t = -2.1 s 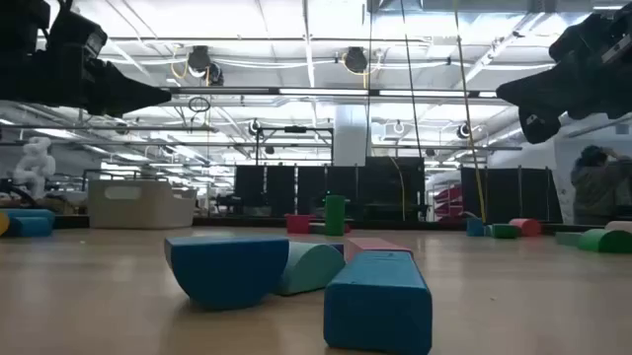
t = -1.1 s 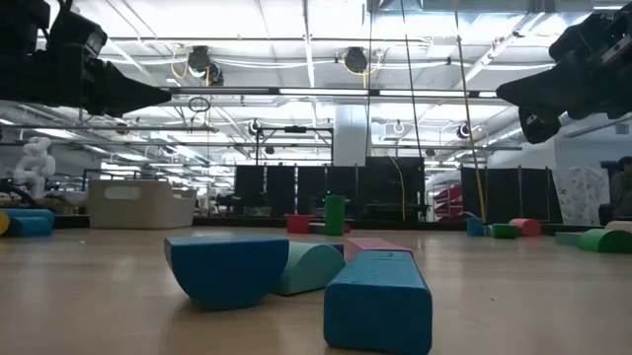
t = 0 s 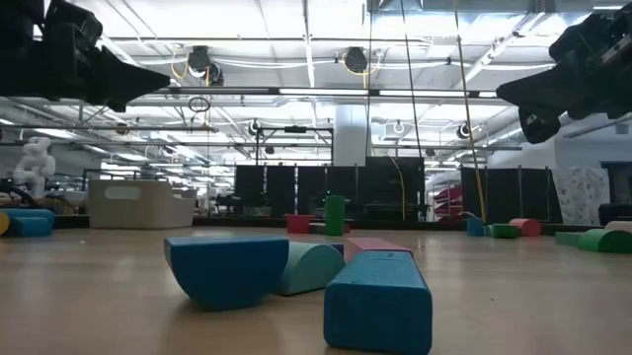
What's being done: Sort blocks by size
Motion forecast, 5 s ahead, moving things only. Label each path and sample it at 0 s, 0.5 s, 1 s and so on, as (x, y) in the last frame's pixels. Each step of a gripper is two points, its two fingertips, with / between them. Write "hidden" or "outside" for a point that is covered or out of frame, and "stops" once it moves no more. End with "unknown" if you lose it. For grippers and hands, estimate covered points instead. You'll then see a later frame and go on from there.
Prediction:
small blue block: (31, 227) (31, 227) (31, 227) (31, 227) (31, 227) (31, 227) (31, 227) (31, 227) (41, 224) (53, 221) (66, 218)
robot's left gripper: (170, 80)/(170, 80) (174, 116)/(175, 113) (186, 123)/(188, 121) (159, 141)/(150, 137) (117, 151)/(106, 149) (77, 178)/(50, 178) (78, 189)/(38, 190) (61, 214)/(10, 219) (63, 222)/(13, 230) (41, 230)/(2, 236) (62, 219)/(44, 225)
robot's right gripper: (498, 92)/(498, 92) (514, 92)/(514, 92) (511, 111)/(511, 111) (513, 148)/(513, 148) (520, 134)/(520, 134) (502, 116)/(500, 120) (483, 103)/(475, 121) (456, 127)/(453, 139) (447, 115)/(443, 128) (445, 121)/(442, 132) (445, 123)/(442, 131)

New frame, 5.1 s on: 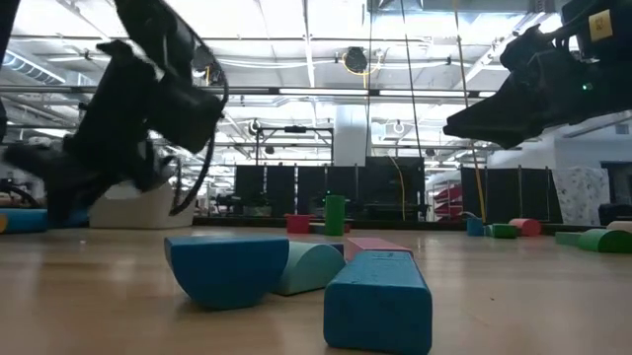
small blue rounded block: (475, 227) (475, 227) (475, 227) (475, 227) (475, 227) (475, 227) (475, 227) (475, 227) (475, 227) (477, 227) (438, 228)
robot's left gripper: (74, 213)/(58, 218) (155, 162)/(154, 168) (169, 158)/(176, 164) (155, 179)/(166, 185) (191, 183)/(203, 185) (279, 153)/(286, 151) (305, 152)/(309, 149) (301, 162)/(306, 159) stops
robot's right gripper: (445, 123)/(442, 130) (444, 121)/(442, 129) (444, 121)/(442, 129) (446, 129)/(445, 138) (442, 120)/(441, 133) (426, 158)/(435, 163) (441, 194)/(450, 193) (459, 198)/(462, 195) (478, 210)/(463, 203) (481, 223)/(465, 216) (464, 215)/(452, 208)

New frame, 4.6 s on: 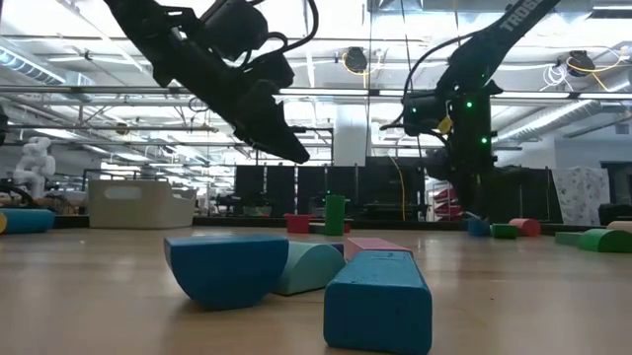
small blue rounded block: (478, 227) (428, 229) (428, 229) (428, 229) (427, 229) (396, 198) (356, 150) (339, 130) (330, 120) (327, 118) (301, 120)
robot's left gripper: (303, 161)/(306, 159) (302, 160)/(306, 159) (301, 162)/(305, 160) (301, 162)/(306, 160) (296, 167)/(300, 166) (293, 165)/(303, 163) (311, 149)/(321, 139) (322, 131)/(332, 116) (326, 125)/(335, 108) (330, 118)/(334, 110) (322, 125)/(326, 119)
robot's right gripper: (485, 223)/(469, 216) (450, 219)/(441, 213) (433, 228)/(445, 225) (422, 226)/(439, 225) (421, 237)/(432, 236) (396, 207)/(399, 204) (352, 153)/(354, 144) (343, 142)/(344, 132) (329, 127)/(331, 117) (329, 125)/(331, 115) (330, 127)/(337, 112)

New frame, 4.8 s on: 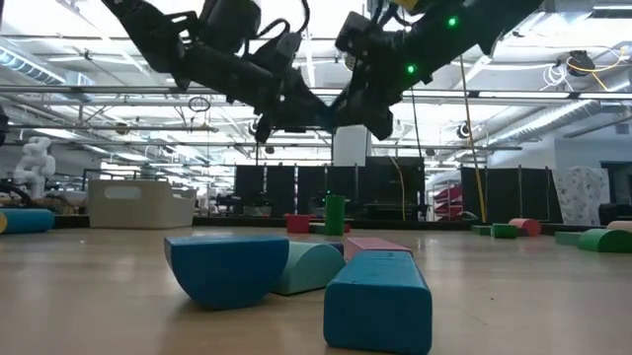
small blue rounded block: (325, 117) (265, 125) (206, 136) (164, 159) (159, 170) hidden hidden hidden hidden hidden hidden
small red cylinder: (297, 224) (297, 224) (297, 224) (297, 224) (297, 224) (297, 224) (297, 224) (291, 206) (275, 165) (260, 135) (253, 115)
robot's left gripper: (327, 122)/(331, 116) (284, 126)/(288, 122) (201, 135)/(207, 134) (161, 159)/(168, 161) (154, 171)/(167, 175) (179, 144)/(194, 144) (191, 131)/(205, 130) (217, 132)/(225, 130) (243, 120)/(244, 118) (252, 109)/(241, 118) (256, 112)/(245, 123)
robot's right gripper: (326, 122)/(330, 110) (342, 142)/(354, 137) (313, 160)/(327, 164) (289, 173)/(303, 176) (291, 194)/(303, 193) (285, 208)/(296, 207) (296, 225)/(304, 223) (295, 213)/(297, 213) (278, 157)/(280, 158) (264, 134)/(265, 137) (256, 112)/(256, 117)

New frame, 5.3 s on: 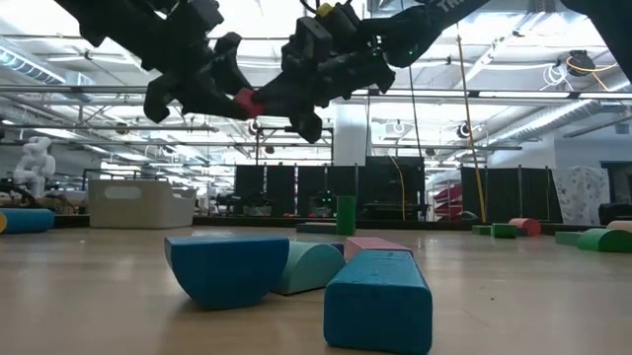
small red cylinder: (249, 103) (252, 105) (250, 110) (241, 123) (209, 170) (178, 216) (170, 228) stops
robot's left gripper: (261, 101)/(249, 115) (263, 92)/(253, 107) (258, 100)/(252, 109) (255, 104)/(253, 108) (253, 108)/(252, 111) (242, 123)/(242, 124) (202, 157)/(203, 158) (193, 160)/(194, 161) (194, 158)/(196, 160) (191, 159)/(193, 160) (181, 164)/(182, 165)
robot's right gripper: (253, 99)/(254, 106) (255, 100)/(255, 106) (252, 96)/(253, 106) (251, 93)/(252, 101) (259, 118)/(259, 118) (289, 188)/(290, 189) (218, 202)/(225, 204) (189, 215)/(203, 219) (177, 223)/(194, 224) (163, 249)/(189, 247) (182, 249)/(192, 248)

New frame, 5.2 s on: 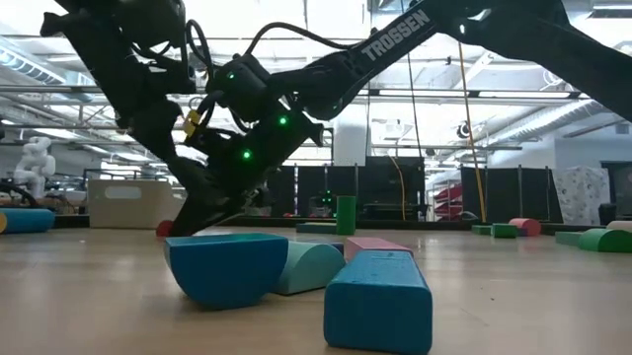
small red cylinder: (173, 229) (217, 200) (241, 163) (264, 125) (272, 111) (271, 113) (250, 121) (201, 140) (152, 160) hidden hidden
robot's left gripper: (175, 167)/(176, 168) (183, 160)/(183, 161) (227, 133)/(237, 123) (268, 117)/(276, 95) (291, 122)/(297, 95) (293, 115)/(296, 105) (282, 133)/(285, 126) (219, 154)/(224, 151) (157, 168)/(164, 169) (148, 167)/(162, 170) (214, 143)/(225, 140)
robot's right gripper: (186, 240)/(195, 238) (228, 197)/(231, 195) (271, 163)/(274, 160) (281, 120)/(284, 117) (280, 112)/(283, 108) (281, 112)/(284, 106) (309, 136)/(319, 124) (315, 158)/(325, 152) (311, 156)/(321, 151) (326, 167)/(333, 158) (434, 199)/(437, 186)

